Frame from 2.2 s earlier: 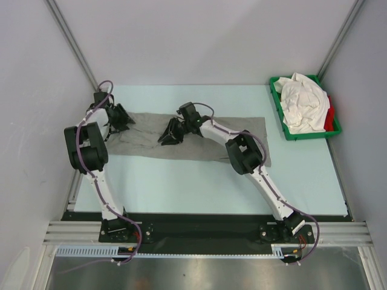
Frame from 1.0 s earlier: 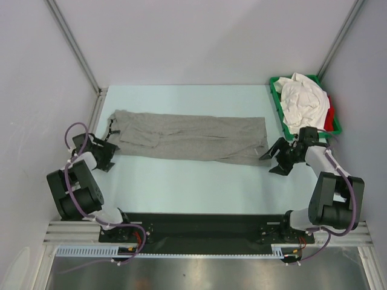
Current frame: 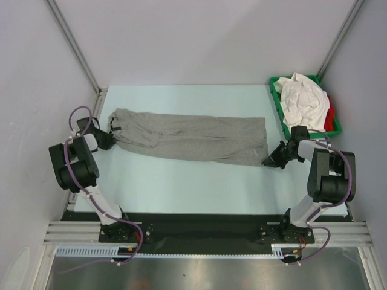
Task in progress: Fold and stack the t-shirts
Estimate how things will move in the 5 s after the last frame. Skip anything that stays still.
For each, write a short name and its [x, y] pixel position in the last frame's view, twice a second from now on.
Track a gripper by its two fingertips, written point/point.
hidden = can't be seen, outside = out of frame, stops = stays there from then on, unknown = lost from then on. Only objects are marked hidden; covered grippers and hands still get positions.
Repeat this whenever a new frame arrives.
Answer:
gray t-shirt: [190, 137] [188, 140] [181, 149] [179, 155] [183, 158] [183, 158] [183, 158] [191, 156] [201, 154] stops
robot's left gripper: [116, 141]/[116, 141] [116, 133]/[116, 133] [112, 125]/[113, 125] [104, 125]/[110, 116] [110, 118]/[117, 109] [121, 121]/[128, 113] [119, 122]/[126, 115] [122, 121]/[129, 112] [142, 117]/[148, 109] [146, 104]/[146, 104] [135, 116]/[144, 107]
robot's right gripper: [263, 163]/[263, 164] [252, 177]/[252, 177] [230, 212]/[230, 212] [203, 189]/[212, 186] [186, 135]/[196, 135] [183, 127]/[189, 127] [186, 126]/[186, 126] [210, 121]/[210, 121] [217, 124]/[217, 124] [213, 130]/[213, 130] [213, 127]/[221, 129]

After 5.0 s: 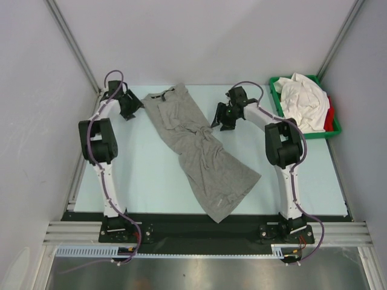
robot's left gripper: [135, 116]/[144, 107] [179, 160]/[186, 156] [208, 206]/[218, 202] [210, 218]/[219, 213] [213, 218]/[222, 212] [218, 213]/[218, 213] [217, 209]/[217, 209] [216, 210]/[216, 210] [216, 210]/[216, 210] [214, 211]/[214, 211] [202, 210]/[202, 210]
robot's right gripper: [213, 127]/[221, 129] [243, 152]/[255, 156] [247, 160]/[259, 165] [246, 159]/[258, 164] [246, 158]/[258, 164] [246, 160]/[258, 166] [245, 168]/[256, 173] [245, 174]/[257, 179] [248, 172]/[261, 176] [247, 175]/[255, 176] [242, 190]/[242, 190]

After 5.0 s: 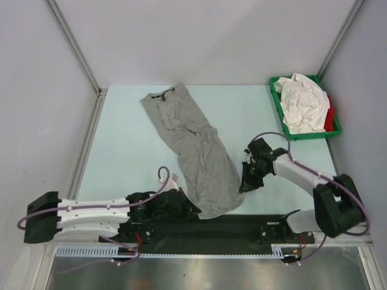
gray t-shirt: [198, 153] [190, 164] [190, 168] [190, 165] [186, 147] [185, 143] [186, 147] [190, 161] [191, 169] [193, 178] [193, 178]
robot's left gripper: [200, 211]/[200, 211] [178, 223]/[178, 223] [167, 230]/[167, 230] [173, 220]/[173, 220] [164, 167]/[164, 167] [161, 148]/[161, 148] [163, 170]/[163, 170] [165, 208]/[165, 208] [166, 223]/[166, 223] [160, 227]/[170, 220] [159, 140]/[170, 133]
robot's right gripper: [240, 191]/[241, 192] [227, 225]/[227, 225] [224, 232]/[224, 232] [224, 213]/[225, 213] [214, 164]/[214, 164] [213, 143]/[213, 143] [221, 180]/[222, 180] [232, 219]/[233, 219] [237, 232]/[237, 232] [233, 233]/[243, 233] [209, 140]/[222, 143]

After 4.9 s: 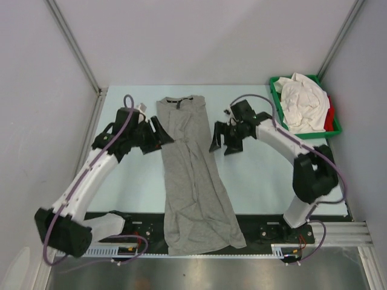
gray t-shirt: [193, 178] [193, 178] [193, 178] [195, 174] [199, 165] stops
robot's left gripper: [161, 147]/[172, 140] [151, 109]/[159, 103] [159, 110]/[164, 105] [172, 97]/[172, 97] [180, 89]/[181, 87] [159, 97]/[167, 91] [189, 161]/[195, 161] [189, 197]/[198, 199] [187, 202]/[195, 204] [187, 205]/[192, 206] [191, 208]/[191, 208]
robot's right gripper: [210, 150]/[224, 153] [203, 106]/[212, 110] [199, 105]/[204, 108] [209, 102]/[209, 102] [223, 95]/[224, 96] [232, 96]/[242, 103] [235, 142]/[246, 146] [228, 187]/[237, 189] [228, 196]/[237, 197] [227, 195]/[236, 197] [226, 200]/[233, 201]

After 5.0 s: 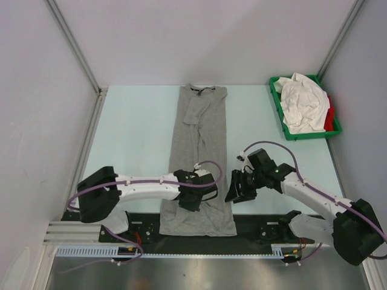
robot's left gripper: [192, 209]/[192, 209] [198, 222]/[198, 222] [196, 228]/[196, 228] [199, 230]/[199, 230] [192, 227]/[199, 231] [169, 202]/[177, 202] [164, 201]/[174, 201] [157, 211]/[167, 210] [157, 225]/[167, 224] [169, 226]/[178, 224] [170, 228]/[178, 225]
robot's right gripper: [225, 201]/[233, 202] [220, 209]/[225, 209] [219, 214]/[224, 214] [219, 215]/[226, 215] [219, 216]/[224, 215] [213, 218]/[213, 218] [203, 231]/[203, 231] [197, 231]/[199, 230] [215, 220]/[223, 218] [231, 223]/[239, 225] [230, 225]/[238, 227]

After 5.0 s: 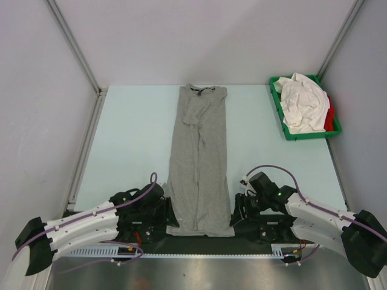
gray t-shirt: [199, 164] [199, 164] [199, 164] [199, 164] [199, 164] [199, 164] [199, 164] [200, 142] [200, 132] [200, 129] [200, 127]
robot's left gripper: [170, 228]/[178, 225] [168, 228]/[173, 226] [168, 227]/[169, 227] [168, 227]/[173, 226] [167, 226]/[173, 225] [169, 225]/[171, 224] [172, 221]/[172, 221] [185, 175]/[185, 175] [180, 133]/[180, 133] [180, 121]/[180, 121] [184, 121]/[184, 121]
robot's right gripper: [230, 225]/[238, 227] [228, 228]/[236, 229] [227, 230]/[234, 231] [227, 221]/[235, 222] [227, 219]/[235, 221] [223, 219]/[230, 221] [224, 220]/[224, 220] [221, 181]/[221, 181] [219, 135]/[219, 135] [217, 127]/[217, 127] [219, 125]/[219, 125]

